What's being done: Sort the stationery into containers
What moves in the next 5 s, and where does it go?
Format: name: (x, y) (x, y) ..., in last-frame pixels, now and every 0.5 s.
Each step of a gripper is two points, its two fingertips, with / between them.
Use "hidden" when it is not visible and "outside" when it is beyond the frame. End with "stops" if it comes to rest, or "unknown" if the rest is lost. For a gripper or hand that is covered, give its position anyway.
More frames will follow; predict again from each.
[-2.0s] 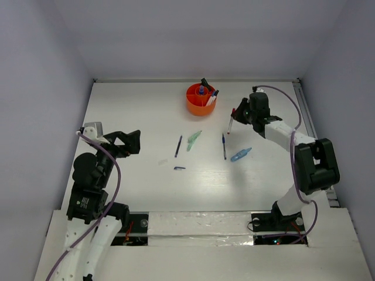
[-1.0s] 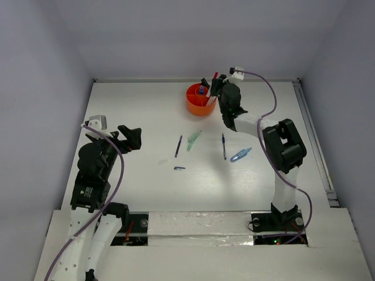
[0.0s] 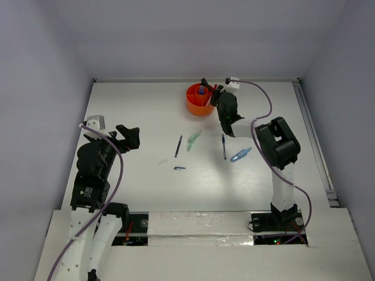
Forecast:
robot's left gripper: (116, 131)/(138, 128) (116, 131)/(138, 128) (115, 131)/(136, 127) (116, 130)/(138, 127) (117, 130)/(139, 127) (117, 130)/(139, 127) (117, 130)/(139, 127) (117, 130)/(139, 127) (124, 128)/(145, 128) (164, 136)/(170, 138) (177, 146)/(185, 146)
robot's right gripper: (214, 90)/(216, 90) (213, 92)/(220, 93) (207, 86)/(222, 86) (195, 123)/(207, 123) (187, 144)/(201, 144) (187, 145)/(199, 143) (195, 145)/(202, 144) (199, 147)/(201, 146) stops

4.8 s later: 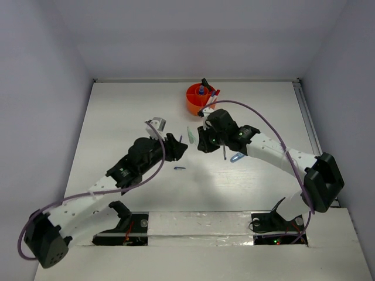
translucent green highlighter: (191, 136) (191, 137) (191, 139) (191, 140) (190, 145) (189, 140) (187, 135) (187, 137) (187, 138) stops
robot's left gripper: (179, 143)/(185, 144) (175, 140)/(183, 140) (175, 136)/(183, 136) (178, 132)/(185, 131) (178, 129)/(186, 129) (171, 127)/(180, 128) (177, 142)/(185, 143) (181, 141)/(189, 143) (182, 140)/(188, 142) stops
robot's right gripper: (198, 148)/(200, 147) (198, 149)/(200, 148) (197, 150)/(199, 149) (197, 152)/(199, 151) (198, 156)/(200, 155) (196, 152)/(198, 151) (195, 146)/(197, 145) (194, 148)/(196, 147) stops

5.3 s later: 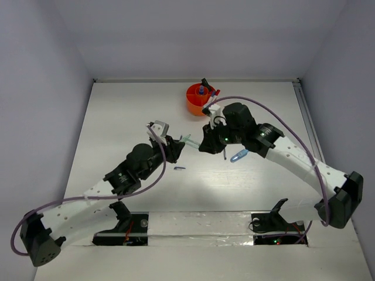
translucent green highlighter: (189, 141) (187, 146) (186, 150) (184, 154) (184, 155) (184, 152) (185, 148) (185, 142) (185, 139) (189, 131) (193, 110)
robot's left gripper: (181, 141)/(184, 142) (177, 148)/(179, 149) (175, 151)/(177, 153) (176, 151)/(177, 153) (180, 153)/(181, 155) (182, 150)/(184, 152) (184, 143)/(185, 145) (182, 138)/(183, 140) (182, 139)/(183, 140) (185, 148)/(190, 153) (168, 148)/(184, 157)
robot's right gripper: (200, 147)/(202, 146) (198, 150)/(199, 148) (196, 151)/(196, 149) (193, 154)/(193, 152) (191, 155)/(190, 153) (190, 154)/(190, 152) (190, 151)/(190, 149) (189, 144)/(189, 142) (192, 136)/(192, 134) (193, 125)/(194, 124) (198, 107)/(199, 106)

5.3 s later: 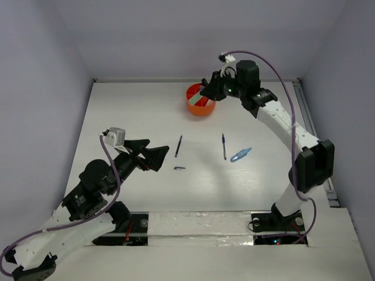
translucent green highlighter: (196, 98) (199, 90) (196, 94) (193, 98) stops
translucent blue highlighter: (240, 155) (240, 155) (240, 155) (240, 155) (240, 155) (240, 155) (240, 153) (238, 150) (238, 149) (238, 149) (230, 147)
robot's left gripper: (150, 140)/(169, 146) (148, 143)/(170, 149) (147, 142)/(169, 147) (147, 141)/(168, 146) (153, 139)/(172, 147) (158, 143)/(175, 150) (157, 143)/(174, 150) (158, 142)/(175, 149) (158, 142)/(175, 149) (158, 142)/(175, 149) (163, 143)/(179, 150)
robot's right gripper: (200, 92)/(201, 91) (199, 85)/(201, 84) (199, 90)/(200, 89) (196, 95)/(206, 90) (229, 124)/(229, 124) (234, 149)/(252, 152) (232, 154)/(248, 157) (235, 154)/(242, 154) (233, 155)/(244, 155) (236, 156)/(240, 156) (231, 148)/(236, 148)

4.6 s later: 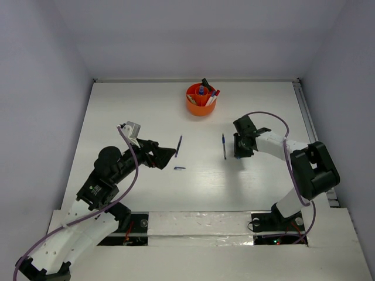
translucent blue highlighter: (238, 149) (228, 146) (218, 143) (213, 152) (209, 158) (209, 158) (208, 158) (206, 158) (204, 158) (202, 157) (201, 154)
robot's left gripper: (158, 142)/(175, 149) (167, 145)/(182, 151) (190, 150)/(206, 154) (201, 139)/(217, 141) (204, 139)/(220, 142) (203, 140)/(220, 142) (196, 136)/(213, 137) (199, 140)/(216, 142) (198, 141)/(215, 142) (201, 143)/(215, 142) (186, 150)/(200, 152)
robot's right gripper: (236, 156)/(240, 156) (227, 146)/(231, 146) (219, 156)/(222, 155) (215, 162)/(217, 161) (211, 167)/(214, 166) (210, 167)/(213, 166) (209, 163)/(212, 162) (207, 161)/(209, 160) (206, 168)/(209, 167) (203, 166)/(205, 165) (203, 166)/(205, 165)

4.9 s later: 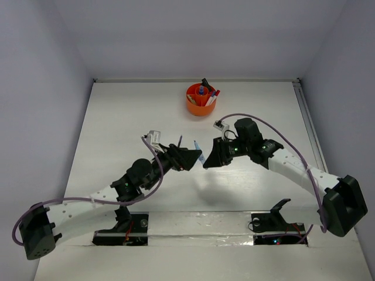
translucent blue highlighter: (200, 155) (201, 154) (202, 154) (203, 155) (203, 154) (204, 149) (204, 144) (200, 143) (196, 142) stops
robot's left gripper: (187, 148)/(201, 150) (189, 153)/(206, 154) (197, 147)/(208, 147) (200, 145)/(205, 145) (201, 144)/(203, 144) (203, 145)/(204, 145) (191, 143)/(206, 145) (185, 149)/(197, 154) (188, 144)/(199, 151) (193, 144)/(198, 147) (196, 148)/(198, 149)
robot's right gripper: (203, 166)/(204, 165) (203, 166)/(205, 165) (204, 166)/(206, 165) (204, 166)/(206, 165) (207, 167)/(210, 166) (214, 151)/(217, 149) (212, 144)/(216, 143) (208, 135)/(212, 134) (208, 141)/(210, 140) stops

